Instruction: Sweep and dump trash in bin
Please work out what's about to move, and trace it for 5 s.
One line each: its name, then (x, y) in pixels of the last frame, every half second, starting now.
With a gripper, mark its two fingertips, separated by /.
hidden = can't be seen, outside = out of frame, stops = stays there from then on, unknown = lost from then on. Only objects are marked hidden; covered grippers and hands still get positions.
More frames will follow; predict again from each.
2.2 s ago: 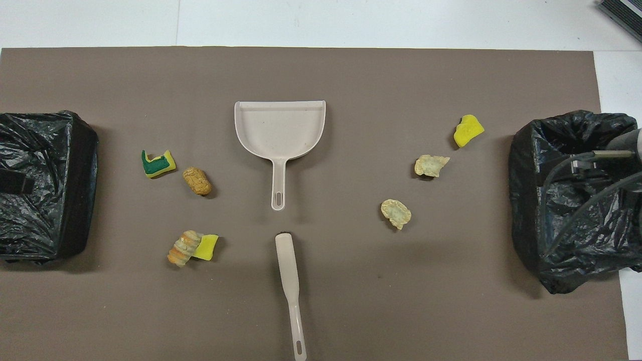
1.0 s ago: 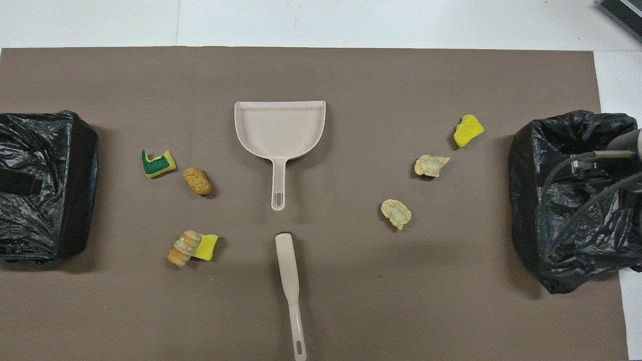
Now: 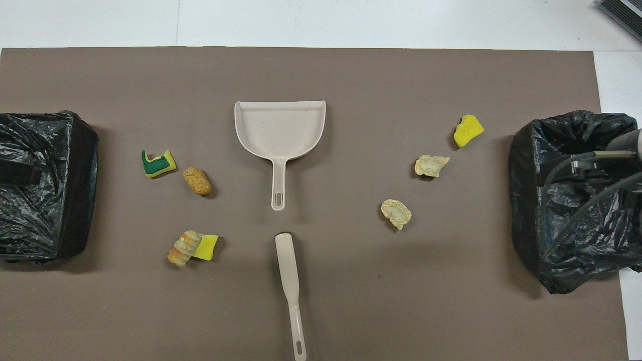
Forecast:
robot's left gripper: (31, 176)/outside (33, 180)/outside (38, 181)/outside (43, 182)/outside (114, 200)/(55, 190) (212, 243)/(160, 239) (264, 274)/(216, 274) (297, 302)/(252, 302) (315, 325)/(276, 326) (309, 326)/(278, 327) (297, 322)/(287, 323)
robot's right gripper: (592, 181)/(540, 179) (592, 181)/(540, 179) (592, 181)/(540, 179) (592, 181)/(540, 179) (593, 181)/(540, 179) (595, 181)/(543, 179) (530, 167)/(483, 169) (441, 154)/(400, 156) (365, 165)/(326, 164) (312, 177)/(275, 174) (300, 181)/(266, 179)

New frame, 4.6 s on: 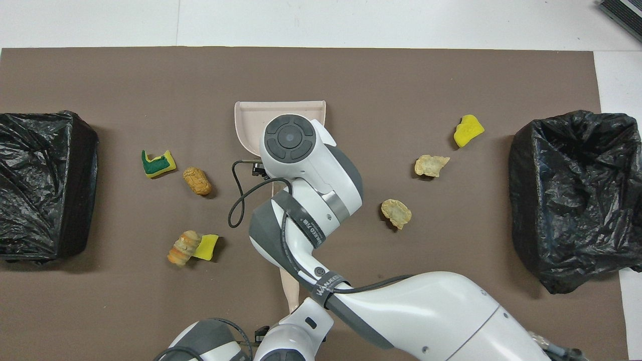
beige dustpan: (280, 138) (280, 138) (280, 138) (299, 123) (292, 132) (291, 150) (306, 177) (309, 192) (305, 196) stops
beige hand brush: (291, 291) (291, 291) (269, 286) (199, 263) (163, 260) (150, 262) (139, 270) (143, 284) (177, 289) (211, 267) (256, 253)
striped bread piece: (184, 248) (184, 248) (184, 248) (184, 248) (184, 248) (184, 248) (184, 248) (184, 248) (188, 245) (213, 221) (256, 196)
yellow sponge piece with green backing: (206, 247) (206, 247) (206, 247) (206, 247) (206, 247) (206, 247) (206, 247) (206, 247) (208, 244) (233, 221) (267, 185)
robot's left gripper: (305, 325)/(281, 327) (295, 322)/(284, 323) (259, 305)/(248, 308) (208, 290)/(197, 294) (180, 291)/(169, 297) (166, 293)/(154, 299) (155, 301)/(144, 307) (155, 316)/(144, 322) (199, 316)/(188, 323) (236, 290)/(226, 297) (279, 272)/(269, 276)
robot's right gripper: (305, 178)/(268, 175) (298, 181)/(268, 178) (287, 178)/(275, 177) (311, 162)/(298, 162) (324, 168)/(311, 173) (345, 178)/(337, 189) (362, 179)/(361, 191) (359, 181)/(360, 193) (352, 181)/(353, 194) stops

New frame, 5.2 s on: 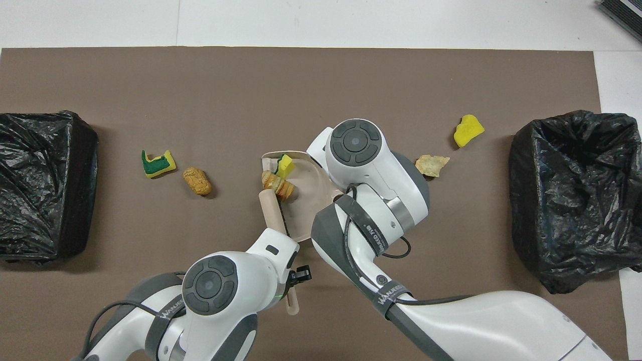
beige dustpan: (304, 197) (304, 197) (304, 196) (304, 194) (304, 193) (304, 192) (304, 192) (306, 190) (311, 187) (315, 177) (342, 154)
beige hand brush: (279, 248) (280, 254) (200, 220) (121, 189) (119, 183) (146, 191) (210, 211) (256, 226) (267, 224) (250, 233) (260, 262)
green and yellow sponge piece: (157, 164) (157, 164) (157, 164) (157, 164) (159, 165) (171, 168) (227, 180) (277, 196) (290, 196) (291, 188) (318, 167)
brown nugget: (198, 182) (198, 182) (198, 182) (198, 182) (198, 182) (202, 183) (237, 196) (285, 211) (304, 214) (307, 206) (335, 185)
striped bread piece: (278, 185) (290, 185) (291, 183) (291, 182) (291, 181) (291, 180) (291, 180) (295, 178) (306, 173) (313, 163) (343, 141)
yellow sponge piece with green backing: (285, 166) (287, 163) (288, 161) (289, 160) (289, 159) (289, 158) (289, 158) (290, 157) (292, 156) (299, 145) (331, 121)
robot's left gripper: (296, 277)/(286, 280) (294, 290)/(283, 291) (206, 249)/(195, 251) (122, 223)/(110, 224) (122, 214)/(111, 215) (153, 223)/(142, 225) (224, 240)/(214, 243) (279, 263)/(268, 265) (283, 254)/(272, 257) (261, 262)/(250, 264) (272, 297)/(261, 299)
robot's right gripper: (351, 181)/(352, 193) (351, 181)/(352, 193) (351, 180)/(352, 193) (351, 181)/(352, 193) (351, 181)/(352, 193) (351, 181)/(351, 193) (351, 181)/(351, 194) (352, 181)/(352, 194) (358, 180)/(358, 192) (362, 174)/(361, 186) (398, 154)/(396, 166)

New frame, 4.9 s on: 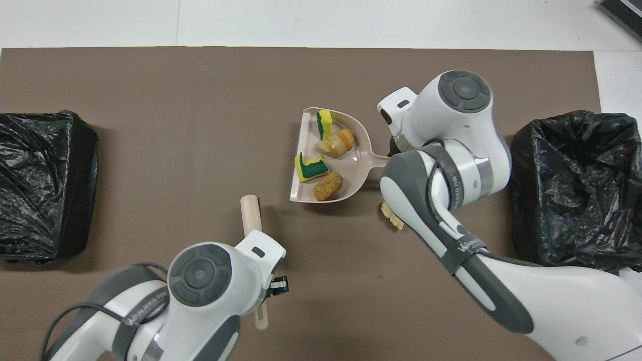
beige dustpan: (335, 156) (397, 140) (472, 144) (585, 171) (637, 198) (641, 213) hidden (630, 196) (556, 177) (481, 165) (406, 153)
beige hand brush: (256, 257) (288, 300) (294, 312) stops
green and yellow sponge piece: (311, 168) (372, 154) (447, 159) (558, 186) (623, 216) (623, 230) (586, 235) stops
brown nugget: (328, 187) (391, 172) (466, 176) (581, 204) hidden (638, 249) (615, 239) stops
striped bread piece: (336, 143) (395, 126) (465, 128) (574, 150) (636, 181) (636, 198) (614, 197) (596, 196) stops
yellow sponge piece with green backing: (324, 123) (382, 105) (452, 109) (557, 133) (620, 165) (624, 181) (603, 185) (604, 190) stops
robot's left gripper: (268, 292)/(257, 294) (301, 336)/(290, 338) (305, 347)/(294, 348) (307, 345)/(291, 348) (319, 333)/(280, 339) (298, 271)/(257, 276) (236, 211)/(189, 213) (168, 185)/(114, 181) (100, 179)/(38, 171) (99, 178)/(37, 170) (96, 164)/(34, 157)
robot's right gripper: (392, 157)/(390, 169) (458, 137)/(457, 149) (532, 135)/(533, 148) outside outside outside outside outside outside (533, 176)/(527, 189) (450, 191)/(438, 200)

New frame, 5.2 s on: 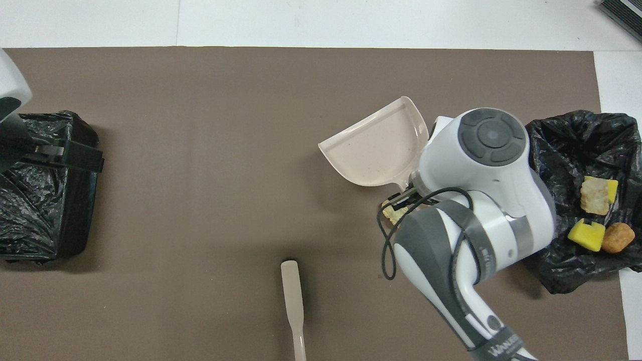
beige dustpan: (380, 149) (322, 151) (292, 151) stops
beige hand brush: (294, 316) (294, 316) (294, 316) (294, 316) (294, 316) (294, 316) (294, 316) (297, 316) (319, 291) (367, 250) (428, 192)
robot's left gripper: (95, 163)/(32, 156) (86, 162)/(23, 156) (79, 161)/(15, 155) (82, 161)/(18, 155) (97, 143)/(36, 136) (185, 148)/(133, 138) (271, 168)/(228, 161) (312, 199)/(274, 194) (308, 205)/(275, 203) (299, 199)/(282, 198) (296, 198)/(283, 197)
robot's right gripper: (419, 193)/(407, 199) (336, 200)/(323, 202) (300, 192)/(287, 192) (310, 189)/(273, 191) (311, 258)/(271, 265) (319, 344)/(281, 350) (315, 353)/(288, 356) (304, 350)/(293, 351) (317, 323)/(307, 321) (362, 285)/(351, 283) (426, 224)/(415, 223)

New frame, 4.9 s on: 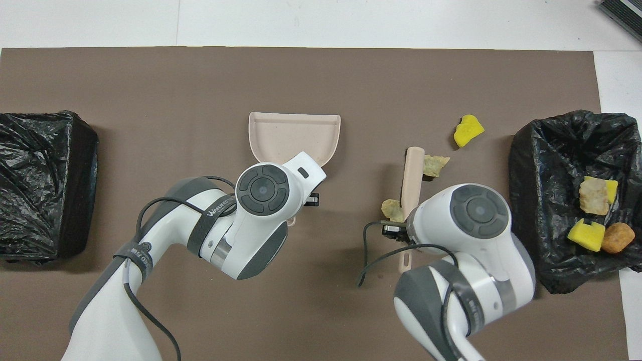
beige dustpan: (294, 149) (290, 150) (288, 167) (291, 190) (301, 214) (304, 223) (304, 223) (304, 223) (304, 223) (302, 221) (293, 215)
beige hand brush: (409, 207) (472, 160) (491, 151) (463, 174) (414, 193) (361, 214) (356, 221) (403, 222) (389, 240) (334, 246) (353, 237)
yellow sponge piece: (467, 130) (467, 130) (461, 135) (437, 148) (387, 166) (326, 191) (299, 208) (293, 212) (292, 211) (287, 210) (279, 205)
pale pointed chip: (430, 165) (430, 165) (430, 165) (426, 168) (387, 190) (338, 214) (313, 230) (306, 237) (305, 237) (289, 235) (281, 229)
pale oval chip: (396, 213) (396, 213) (396, 213) (396, 213) (389, 215) (365, 225) (366, 224) (366, 224) (361, 224) (309, 231) (309, 226)
robot's left gripper: (296, 198)/(284, 198) (277, 200)/(265, 196) (254, 208)/(244, 199) (235, 219)/(229, 207) (241, 241)/(237, 228) (243, 245)/(240, 232) (243, 244)/(240, 231) (243, 244)/(240, 231) (243, 244)/(240, 231) (241, 243)/(238, 230) (222, 231)/(219, 218)
robot's right gripper: (408, 239)/(397, 238) (488, 186)/(476, 187) (513, 171)/(502, 174) (477, 199)/(467, 201) (426, 218)/(416, 220) (368, 244)/(358, 247) (358, 260)/(348, 264) (419, 252)/(408, 255) (403, 271)/(393, 273) (344, 278)/(334, 280) (382, 263)/(372, 265)

